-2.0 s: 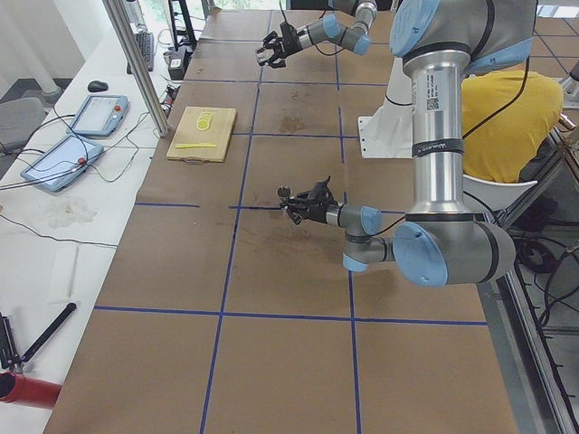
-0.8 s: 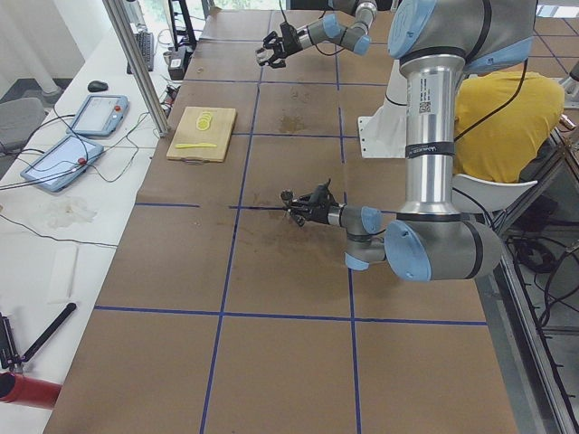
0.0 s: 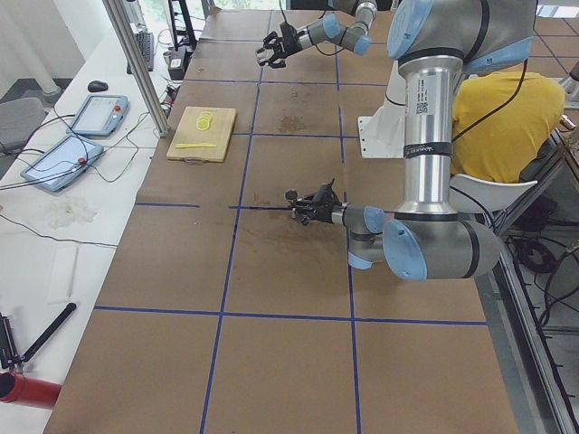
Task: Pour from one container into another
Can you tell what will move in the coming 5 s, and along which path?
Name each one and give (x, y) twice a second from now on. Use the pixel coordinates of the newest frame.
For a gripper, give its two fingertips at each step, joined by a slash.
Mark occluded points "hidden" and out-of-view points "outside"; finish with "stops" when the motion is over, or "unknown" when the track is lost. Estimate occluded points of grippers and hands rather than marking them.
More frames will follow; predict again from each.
robot's left gripper: (289, 207)/(291, 202) (289, 207)/(291, 203) (289, 207)/(292, 203) (290, 207)/(292, 203) (289, 207)/(292, 203) (289, 207)/(292, 203) (288, 209)/(294, 201) (287, 213)/(298, 196) (284, 204)/(295, 186) (283, 195)/(294, 177) (280, 180)/(295, 165)

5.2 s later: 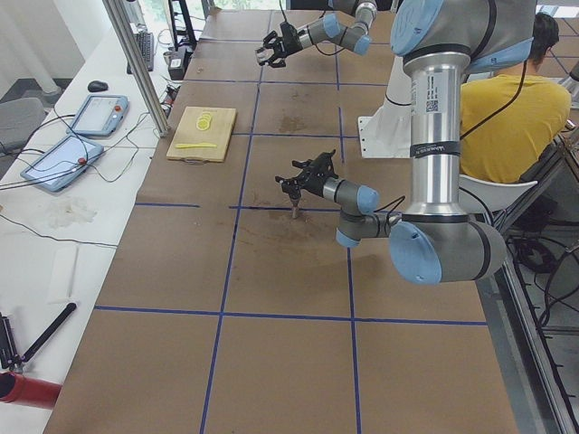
clear glass cup: (262, 56) (262, 56) (262, 56) (262, 56) (262, 56) (262, 56) (262, 56) (264, 56) (266, 55) (271, 56) (276, 57)
robot's left gripper: (273, 177)/(289, 164) (242, 186)/(262, 177) (204, 205)/(228, 198) (179, 236)/(206, 230) (158, 272)/(185, 260) (163, 306)/(187, 286) (217, 332)/(230, 299) (239, 328)/(246, 294) stops
robot's right gripper: (256, 68)/(253, 58) (256, 69)/(253, 58) (256, 69)/(253, 58) (256, 69)/(253, 58) (256, 69)/(253, 58) (256, 69)/(253, 58) (256, 69)/(253, 58) (256, 68)/(252, 57) (257, 68)/(255, 58) (263, 66)/(261, 58) (268, 66)/(268, 60)

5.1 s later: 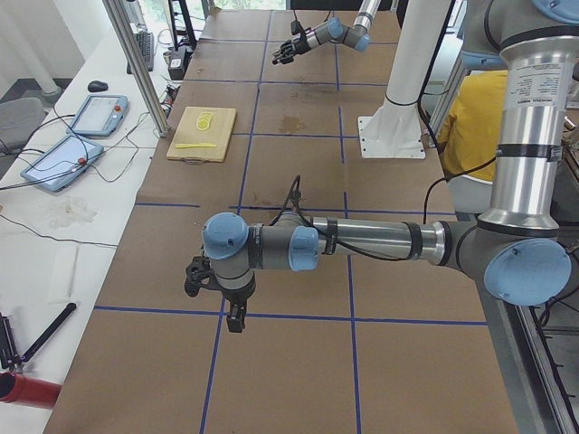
clear glass cup: (277, 57) (283, 62) (289, 68) (294, 73) stops
robot's right gripper: (269, 67)/(269, 61) (279, 74)/(279, 68) (287, 80)/(286, 75) (289, 83)/(289, 77) (291, 84)/(290, 78) (291, 85)/(290, 79) (294, 86)/(292, 76) (294, 83)/(291, 73) (293, 75)/(290, 66) (280, 68)/(277, 59) (266, 55)/(264, 45)

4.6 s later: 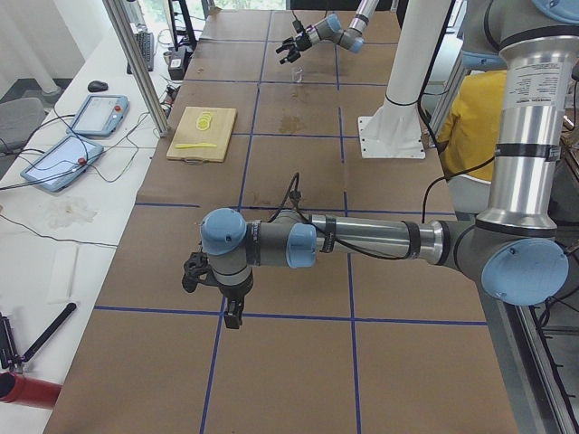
robot's left gripper: (238, 322)/(246, 289) (238, 322)/(246, 289) (238, 323)/(246, 290) (239, 323)/(246, 290) (239, 323)/(246, 290) (238, 323)/(245, 289) (228, 311)/(238, 279) (222, 303)/(233, 273) (225, 304)/(236, 274) (250, 319)/(261, 288) (259, 322)/(270, 290)
robot's right gripper: (276, 66)/(272, 57) (265, 48)/(263, 38) (274, 17)/(270, 8) (288, 2)/outside (291, 3)/outside (293, 11)/(291, 3) (303, 14)/(300, 6) (307, 16)/(304, 8) (312, 19)/(310, 12) stops

